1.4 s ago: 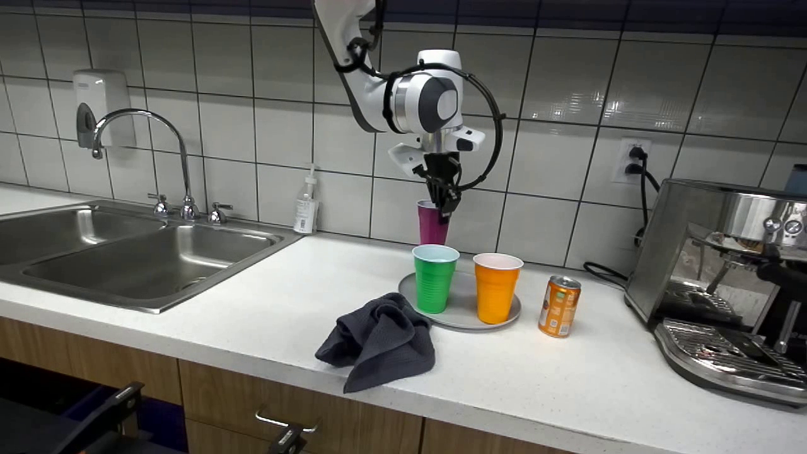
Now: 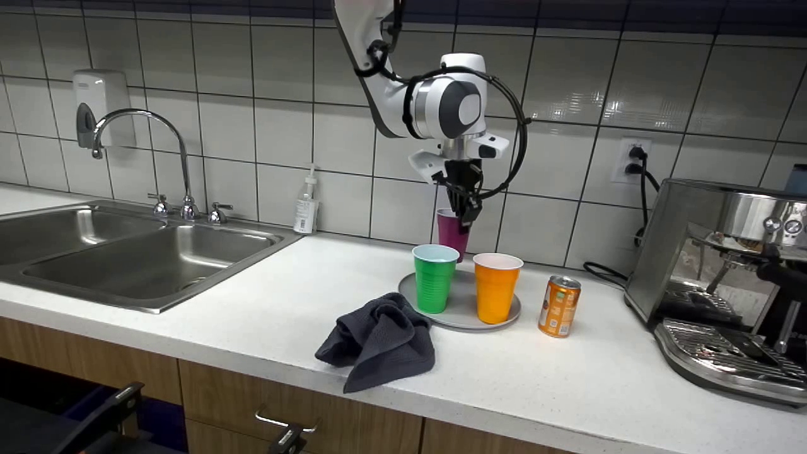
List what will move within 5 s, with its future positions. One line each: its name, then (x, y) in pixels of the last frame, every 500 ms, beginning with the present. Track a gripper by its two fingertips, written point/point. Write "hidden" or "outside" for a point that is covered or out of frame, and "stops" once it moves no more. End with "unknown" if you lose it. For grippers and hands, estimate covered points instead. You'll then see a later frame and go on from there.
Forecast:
purple plastic cup: (454, 236) (455, 241) (456, 247) (456, 252) (456, 256) stops
gripper: (464, 234)/(463, 234) (465, 243)/(464, 242) (464, 248)/(464, 248) (467, 251)/(466, 250) (467, 254)/(466, 254) (469, 256)/(464, 252) (474, 258)/(459, 245) (474, 255)/(456, 240) (475, 250)/(457, 235) (475, 239)/(457, 224) (460, 231)/(442, 216)

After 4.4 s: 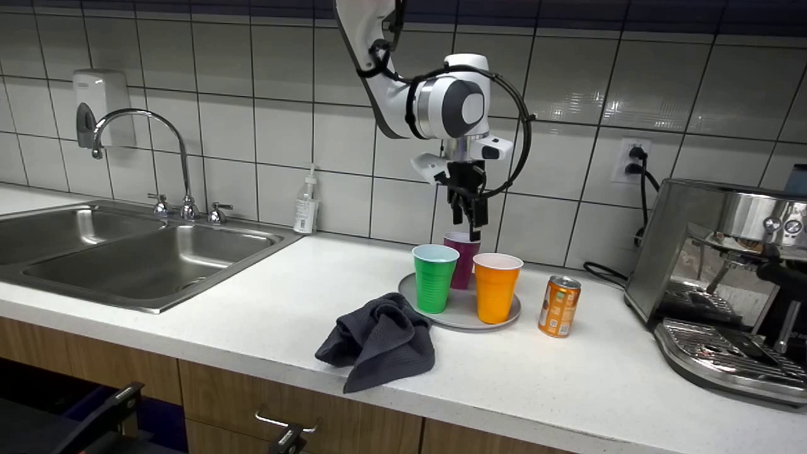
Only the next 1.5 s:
gripper: (476, 241)/(458, 226) (465, 232)/(447, 216) (439, 230)/(420, 215) (410, 230)/(391, 215)

